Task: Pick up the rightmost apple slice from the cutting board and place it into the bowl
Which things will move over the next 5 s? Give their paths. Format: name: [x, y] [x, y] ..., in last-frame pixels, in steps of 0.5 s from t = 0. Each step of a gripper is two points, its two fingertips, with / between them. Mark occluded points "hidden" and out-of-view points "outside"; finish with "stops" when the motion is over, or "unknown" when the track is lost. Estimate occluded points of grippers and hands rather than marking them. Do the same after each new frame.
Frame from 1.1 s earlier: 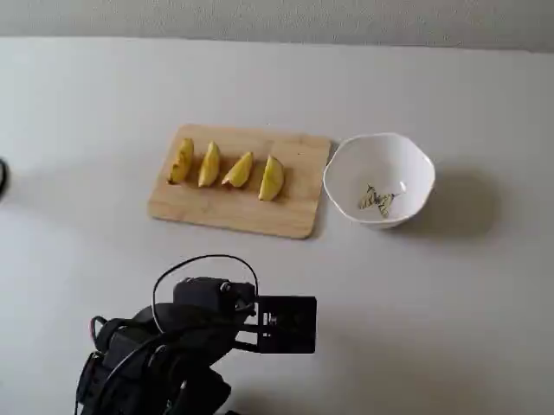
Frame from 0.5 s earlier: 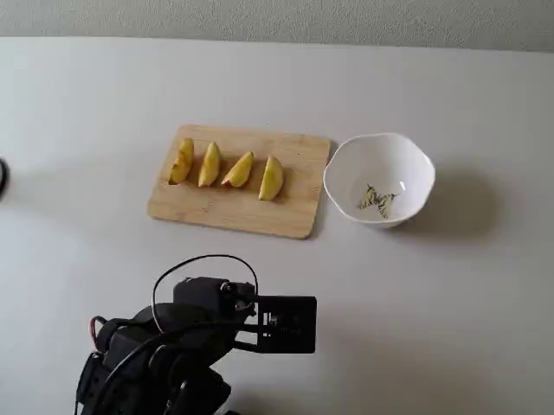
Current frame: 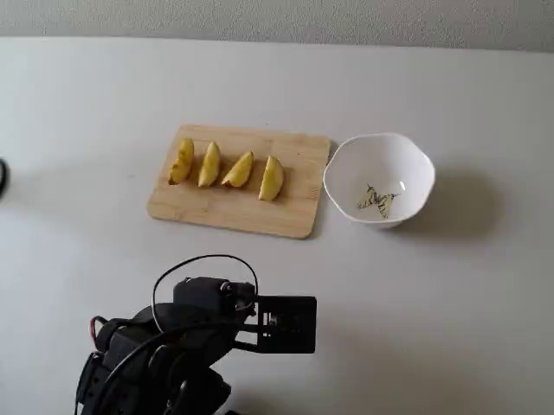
yellow apple slice: [272, 178] [272, 178] [272, 178] [272, 178] [272, 178] [272, 178] [273, 178] [274, 179] [284, 169] [313, 131] [360, 153]
black robot gripper: [223, 292]/[230, 294] [222, 290]/[229, 292] [214, 292]/[221, 296] [214, 247]/[229, 255] [232, 196]/[254, 204] [255, 171]/[279, 177] [260, 178]/[286, 186] [264, 180]/[287, 187] [273, 170]/[292, 177] [300, 131]/[320, 141] [349, 151]/[368, 164]

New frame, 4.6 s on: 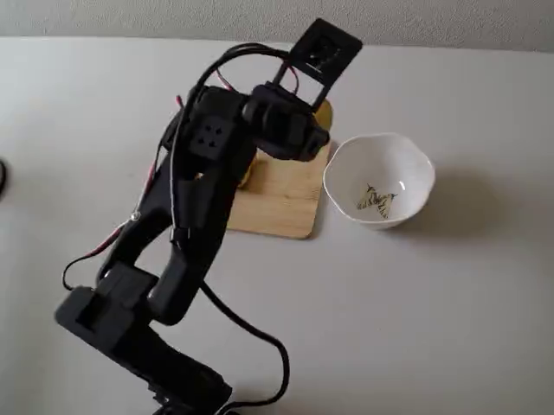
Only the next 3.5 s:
yellow apple slice: [319, 124] [370, 160] [379, 182] [376, 201] stops
black robot gripper: [306, 124]/[325, 134] [360, 157]/[378, 171] [293, 136]/[308, 149] [196, 100]/[207, 112] [153, 213]/[163, 215] [173, 239]/[182, 242] [193, 266]/[201, 268] [209, 287]/[216, 289]

